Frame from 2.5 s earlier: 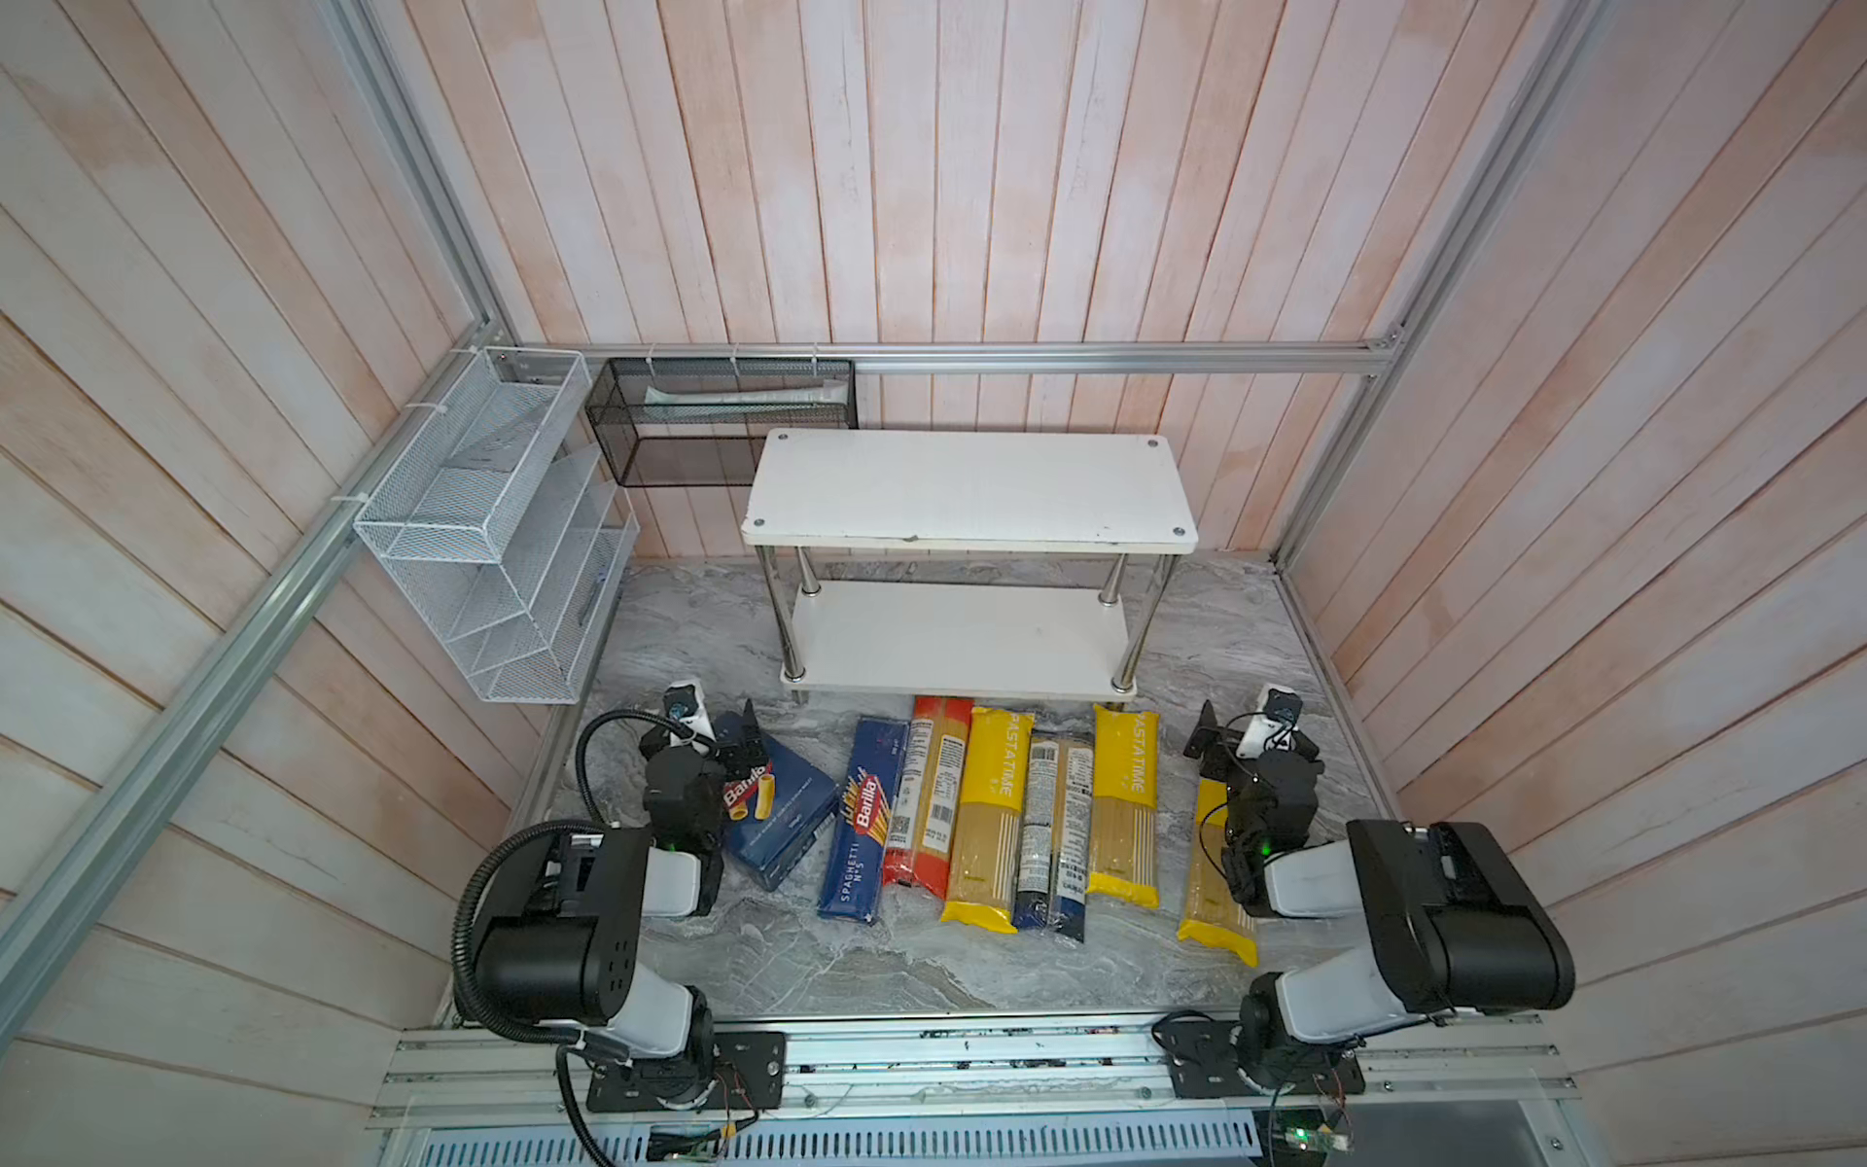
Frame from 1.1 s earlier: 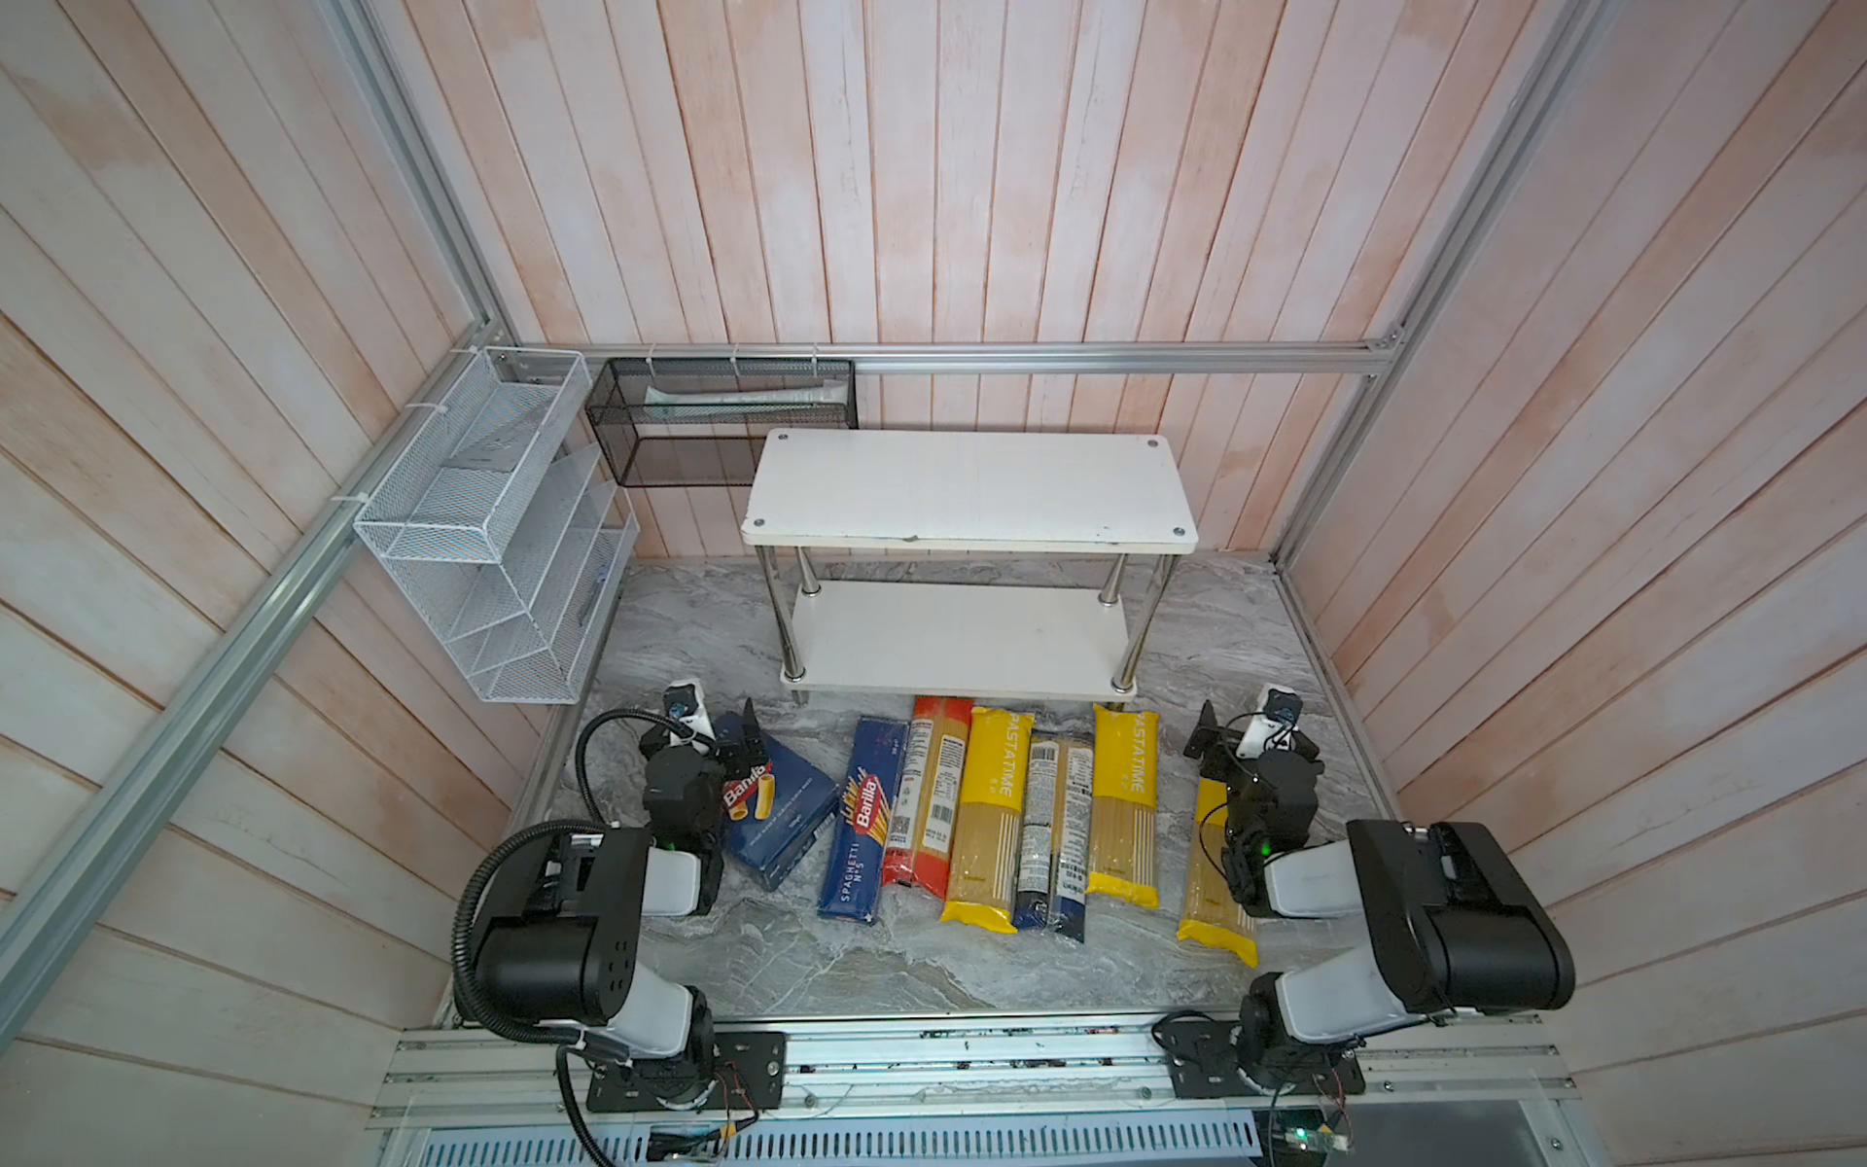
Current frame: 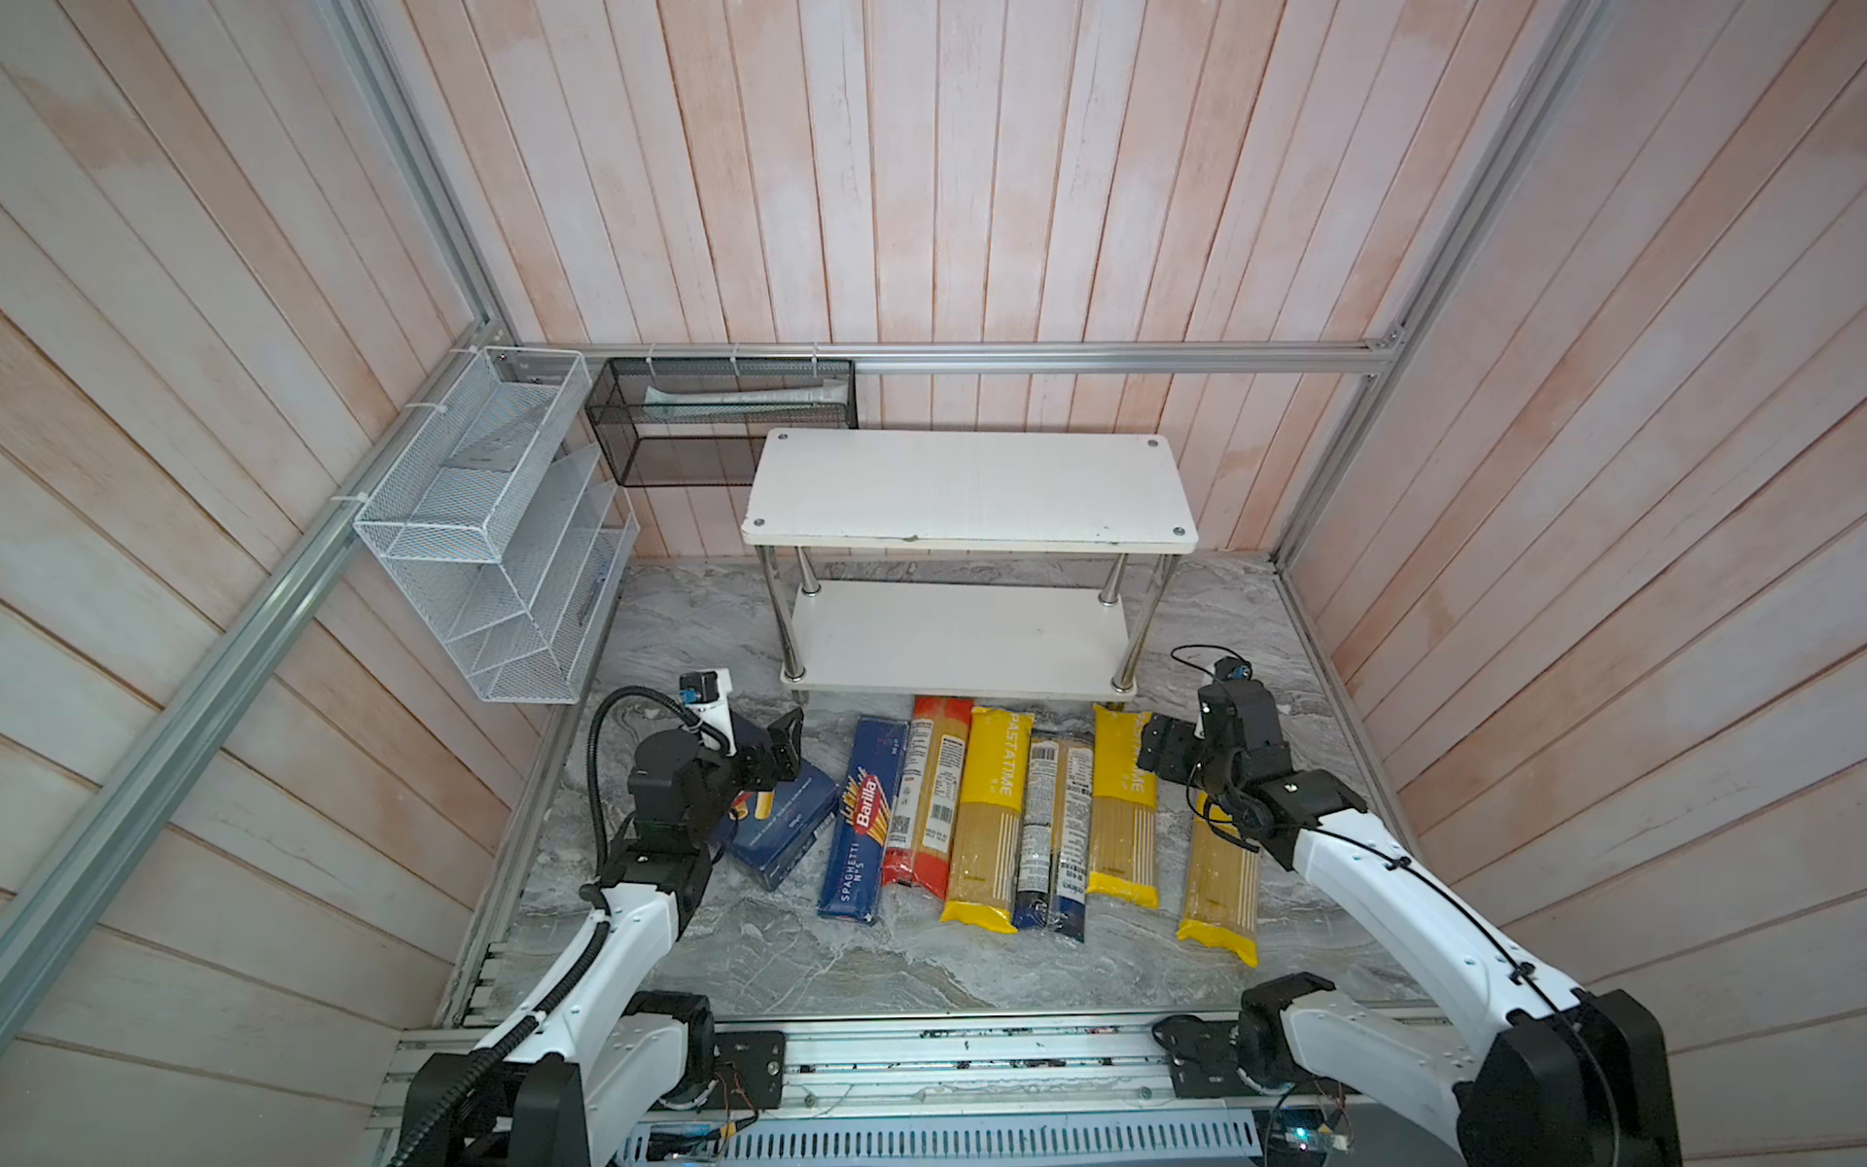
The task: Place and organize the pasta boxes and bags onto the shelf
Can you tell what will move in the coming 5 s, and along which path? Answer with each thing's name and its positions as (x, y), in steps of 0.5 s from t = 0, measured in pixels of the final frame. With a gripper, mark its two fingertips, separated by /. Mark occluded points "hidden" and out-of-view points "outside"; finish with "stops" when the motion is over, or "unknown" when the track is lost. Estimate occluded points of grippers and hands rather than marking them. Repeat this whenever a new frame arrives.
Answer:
yellow spaghetti bag: (1123, 808) (1123, 808) (1123, 808) (1123, 808) (1132, 810) (1135, 811) (1135, 811) (1135, 811) (1135, 805) (1155, 811) (1161, 811)
robot's right gripper: (1146, 731)/(1211, 748) (1121, 772)/(1182, 789) (1100, 794)/(1163, 808) (1094, 798)/(1156, 811) (1104, 805)/(1168, 819) (1106, 809)/(1168, 820) (1106, 808)/(1158, 815) (1111, 808)/(1150, 814) (1124, 804)/(1138, 806) (1142, 813)/(1157, 815) (1148, 809)/(1163, 811)

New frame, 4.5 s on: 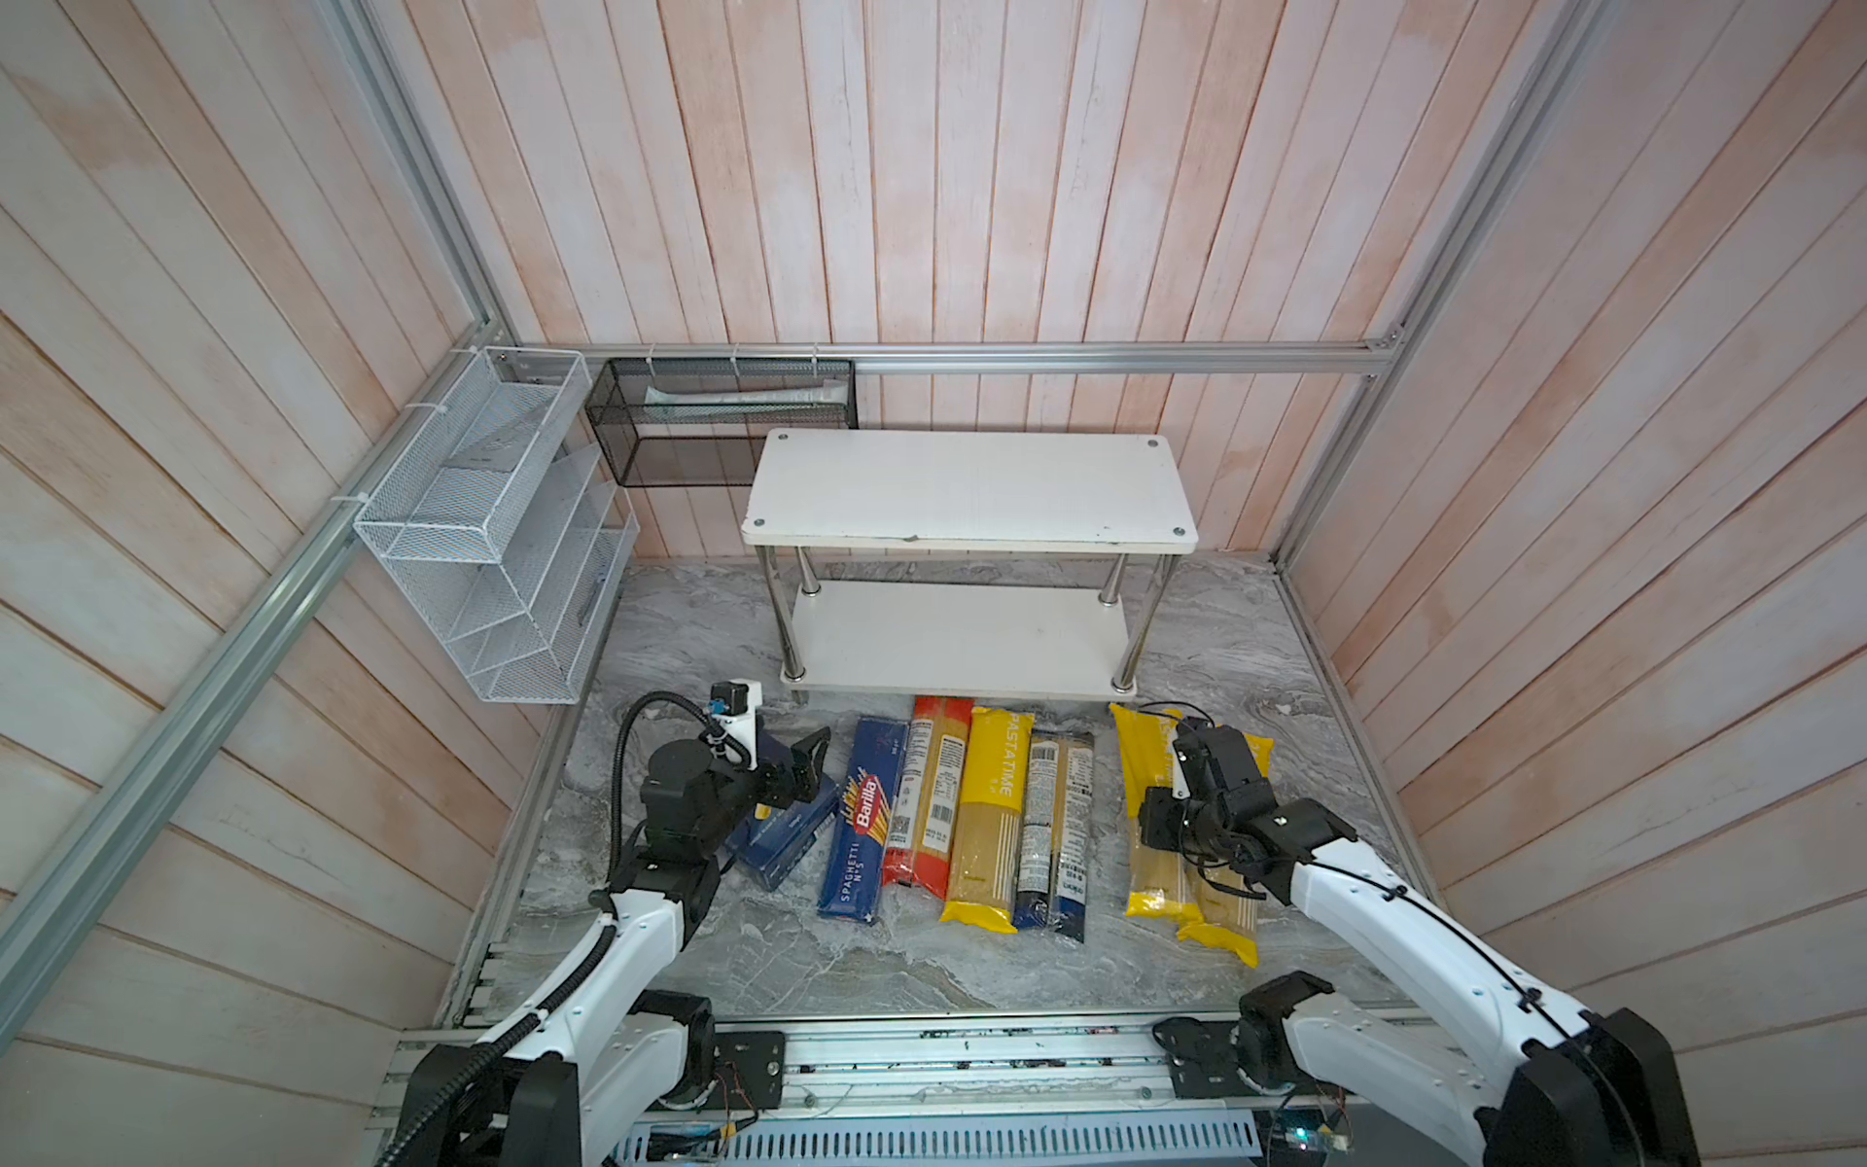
yellow spaghetti bag: (1155, 811) (1161, 811) (1167, 746) (1163, 680) (1153, 595) (1147, 499) (1144, 463) (1141, 457) (1135, 468) (1130, 481) (1131, 486)
robot's right gripper: (1142, 813)/(1157, 815) (1148, 809)/(1163, 811) (1149, 736)/(1164, 737) (1153, 694)/(1169, 694) (1138, 606)/(1154, 605) (1129, 506)/(1146, 505) (1129, 469)/(1145, 469) (1125, 467)/(1140, 467) (1122, 461)/(1143, 461) (1117, 468)/(1148, 469) (1134, 462)/(1175, 463)

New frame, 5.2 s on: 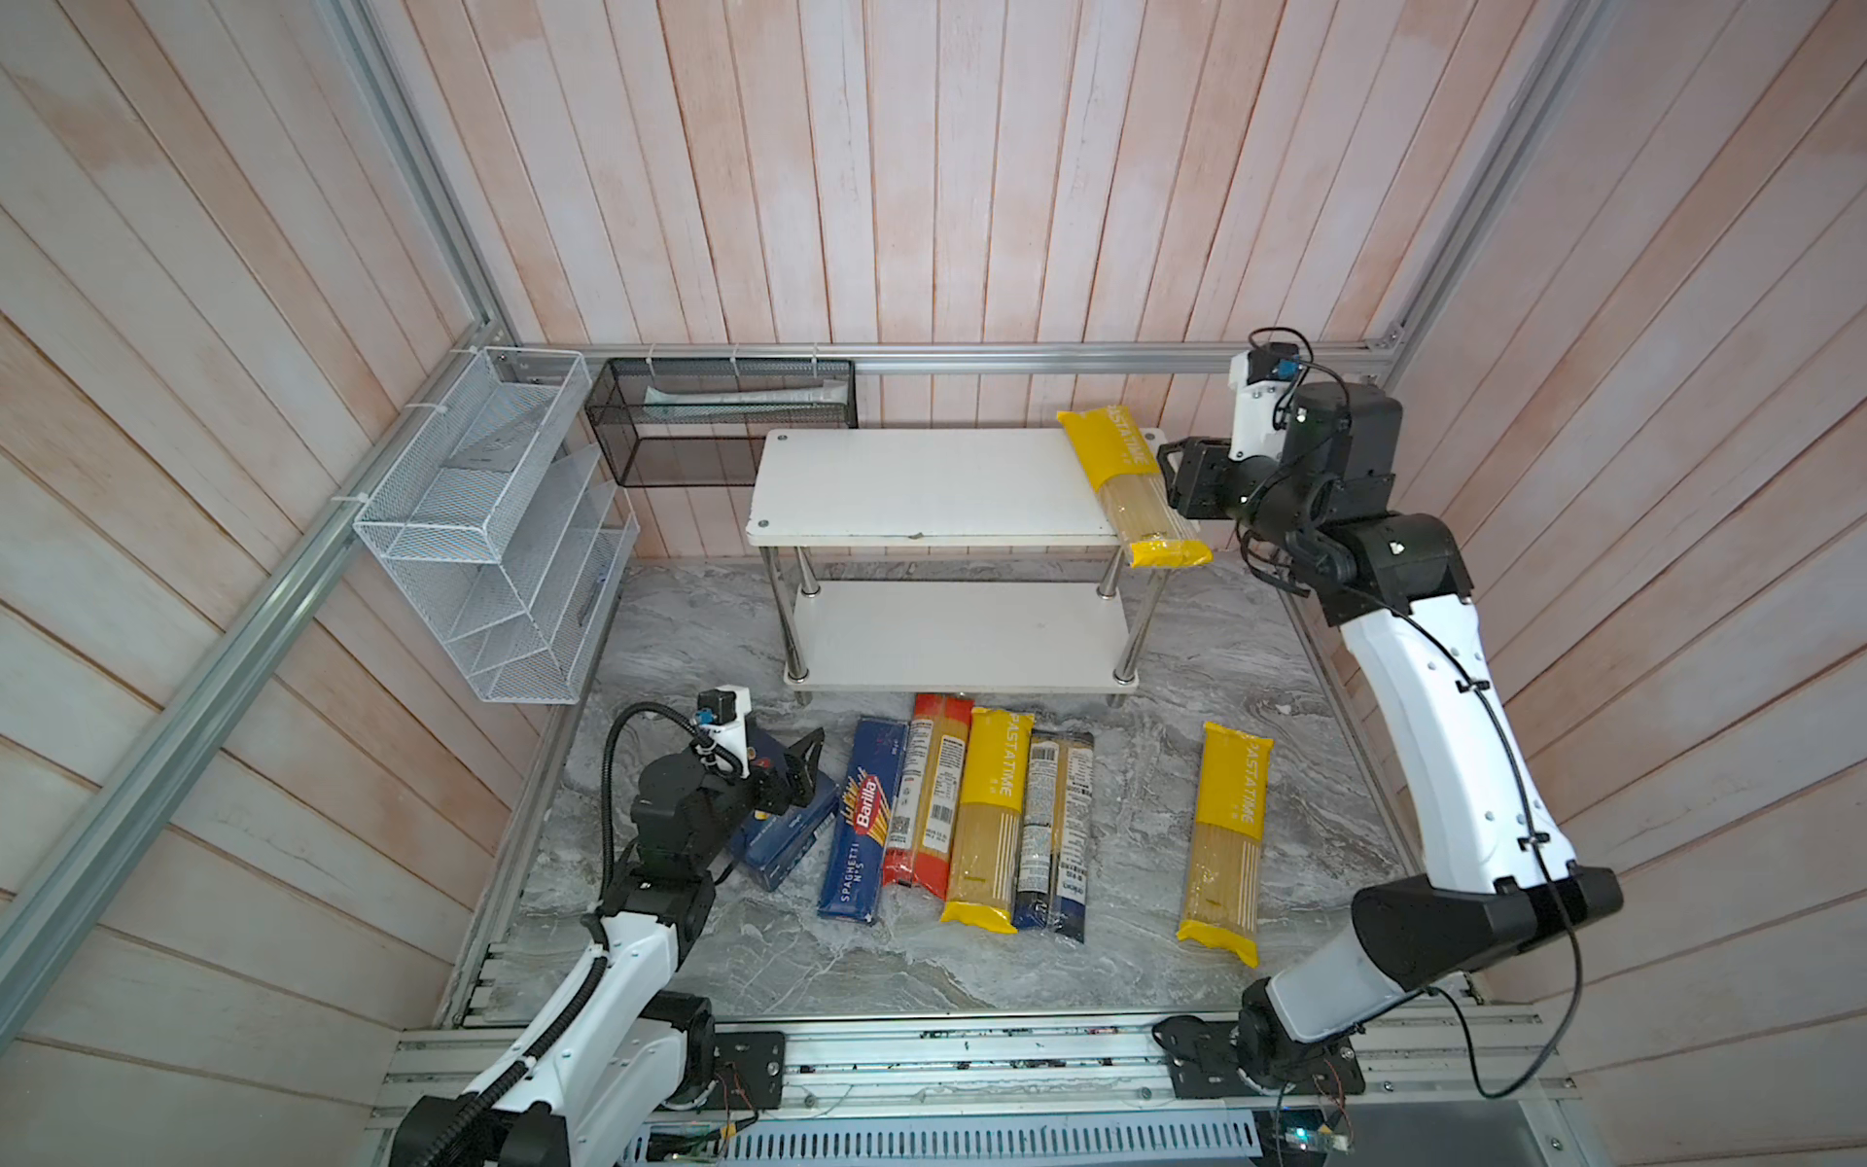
yellow spaghetti bag: (1225, 843) (1225, 843) (1225, 843) (1225, 843) (1225, 843) (1225, 843) (1225, 843) (1221, 842) (1205, 837) (1189, 845) (1186, 846)
robot's left gripper: (756, 721)/(821, 733) (769, 726)/(830, 739) (773, 741)/(832, 758) stops
robot's right gripper: (1158, 452)/(1200, 453) (1186, 549)/(1227, 547) (1186, 657)/(1227, 662) (1174, 758)/(1227, 771) (1183, 776)/(1243, 797) (1207, 777)/(1264, 811) (1223, 774)/(1276, 810) (1203, 780)/(1254, 815) (1177, 773)/(1221, 804) (1162, 788)/(1207, 817) (1143, 790)/(1192, 813)

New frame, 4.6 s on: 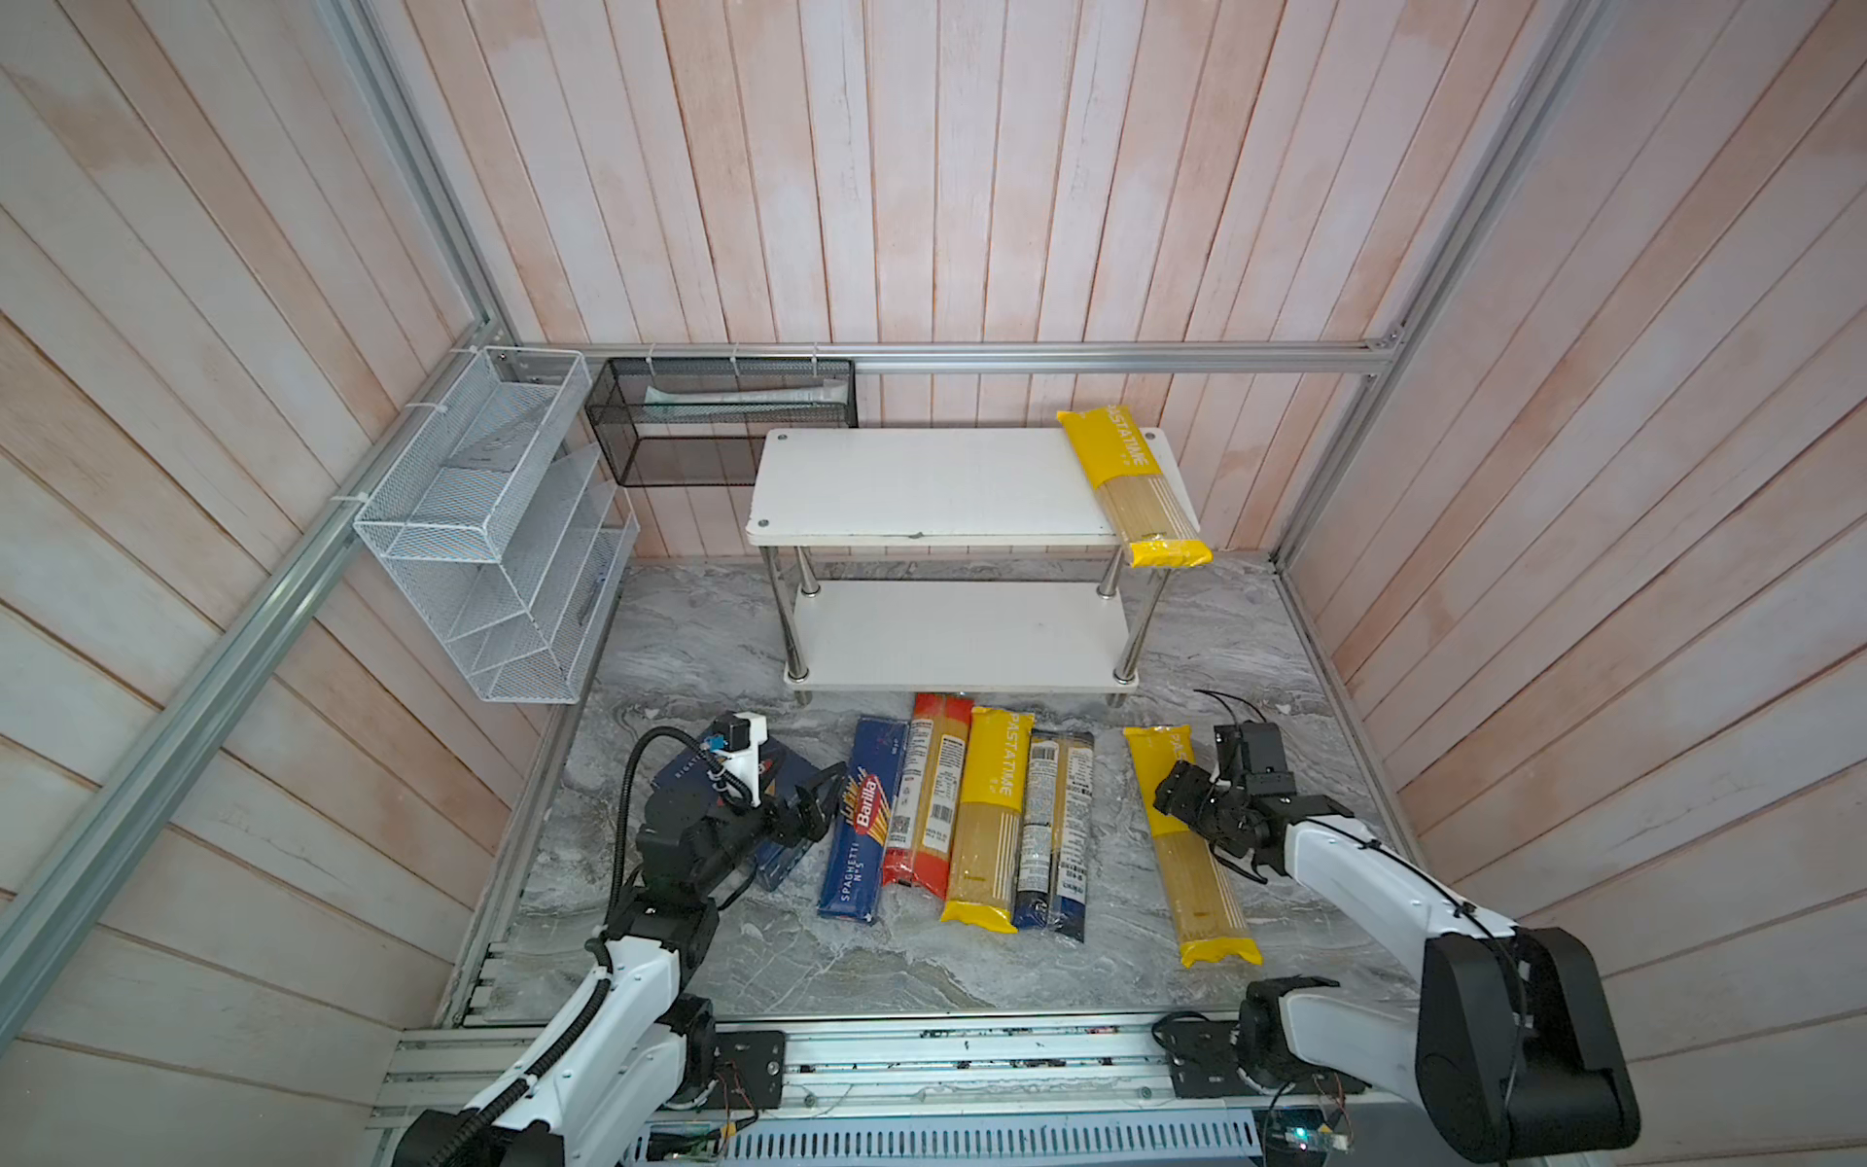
robot's right gripper: (1159, 790)/(1205, 819) (1144, 793)/(1194, 817) (1150, 814)/(1204, 835) (1142, 803)/(1198, 813) (1151, 795)/(1197, 806) (1165, 782)/(1213, 802) (1166, 785)/(1197, 797) (1167, 791)/(1192, 801) (1176, 796)/(1194, 804) (1191, 764)/(1202, 770) (1199, 710)/(1229, 726)

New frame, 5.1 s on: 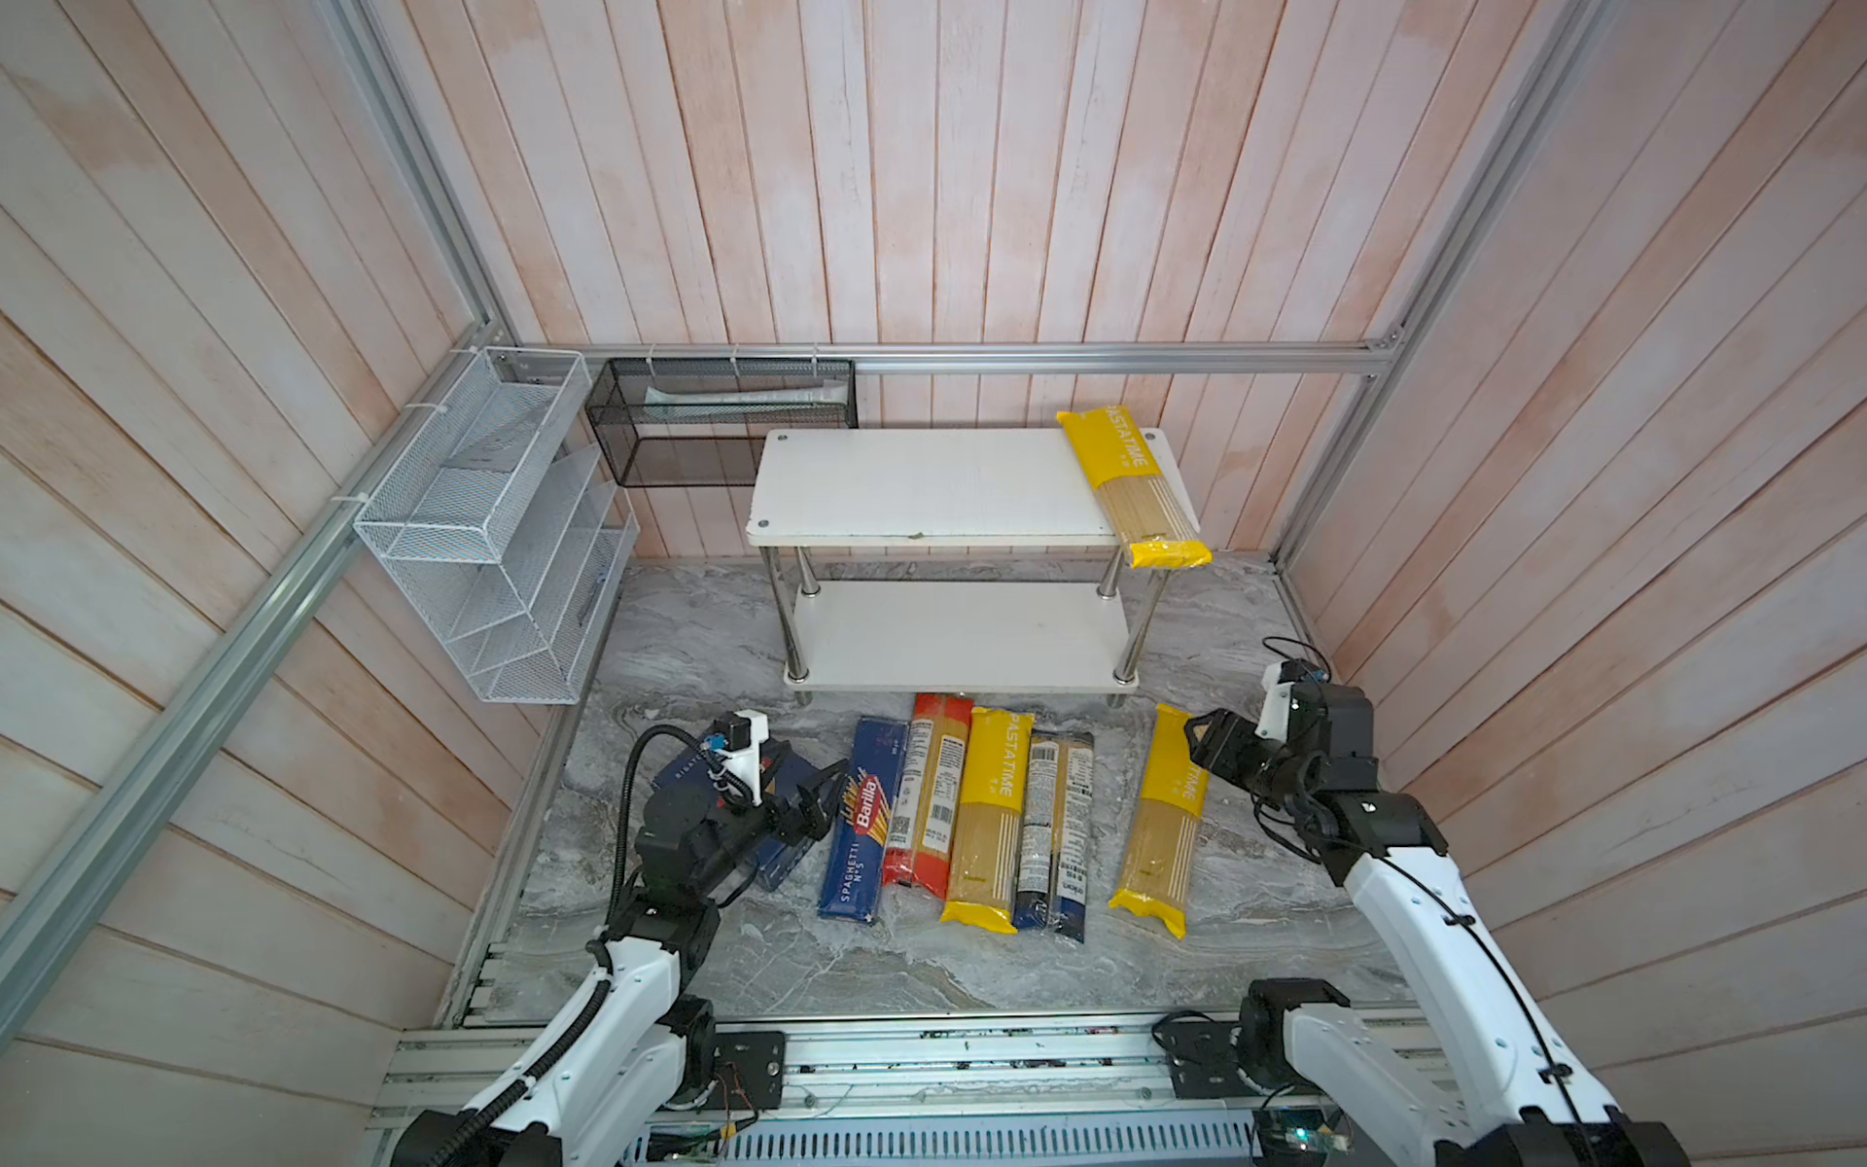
yellow spaghetti bag: (1167, 820) (1167, 820) (1165, 820) (1164, 820) (1167, 818) (1172, 817) (1183, 801) (1212, 739) (1237, 659) (1257, 566) (1176, 505)
robot's right gripper: (1188, 725)/(1227, 745) (1155, 780)/(1218, 812) (1140, 803)/(1205, 830) (1139, 804)/(1199, 825) (1150, 808)/(1191, 823) (1165, 808)/(1182, 814) (1176, 801)/(1189, 807) (1205, 729)/(1218, 735) (1227, 661)/(1241, 665) (1247, 565)/(1262, 569) (1167, 503)/(1181, 505)

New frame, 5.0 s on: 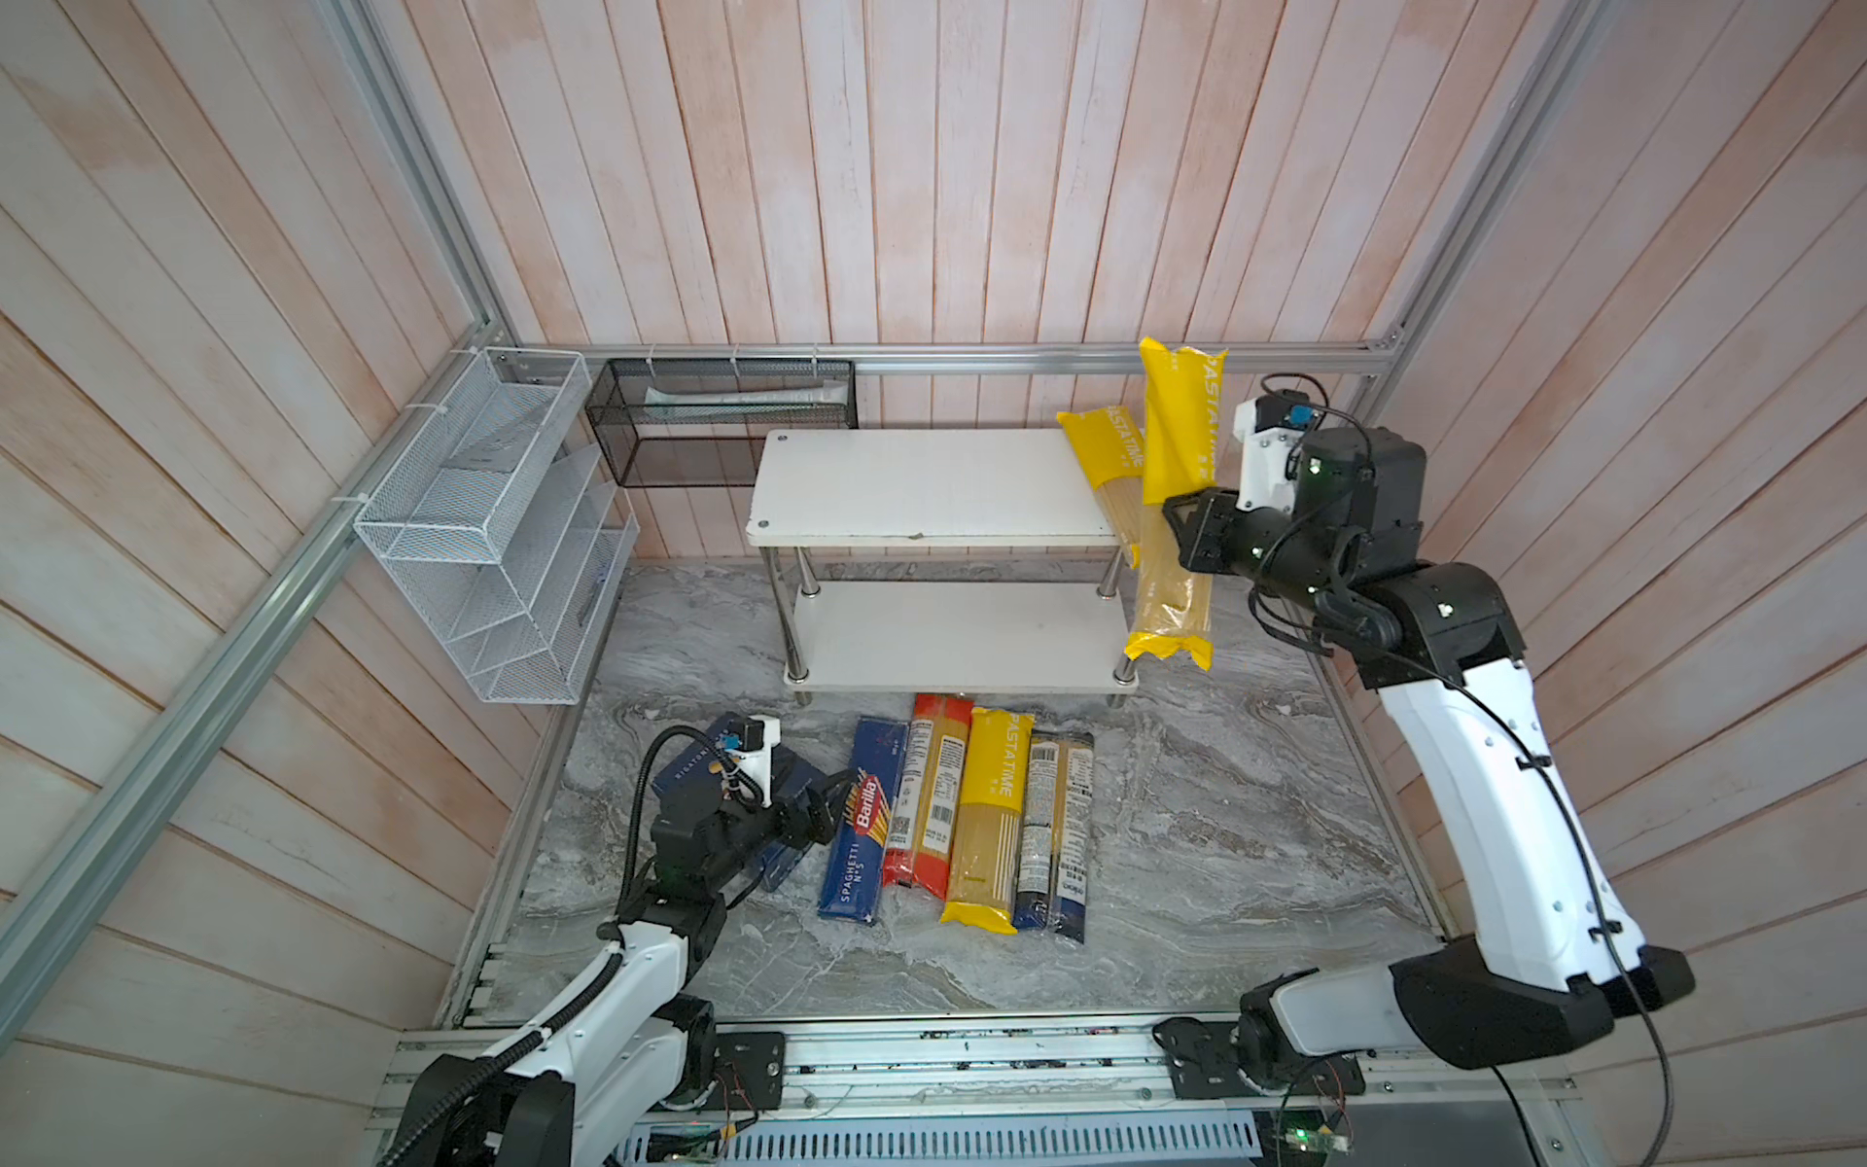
yellow spaghetti bag: (1176, 505) (1100, 470) (1066, 465) (1043, 485) stops
robot's right gripper: (1167, 503)/(1181, 505) (1086, 469)/(1099, 470) (1045, 462)/(1057, 462) (1038, 455)/(1059, 457) (1037, 437)/(1062, 440) (1064, 523)/(1090, 520) (1056, 594)/(1080, 591) (1037, 594)/(1062, 591) (1014, 588)/(1038, 585) (984, 653)/(1011, 644) (1043, 769)/(1078, 767)

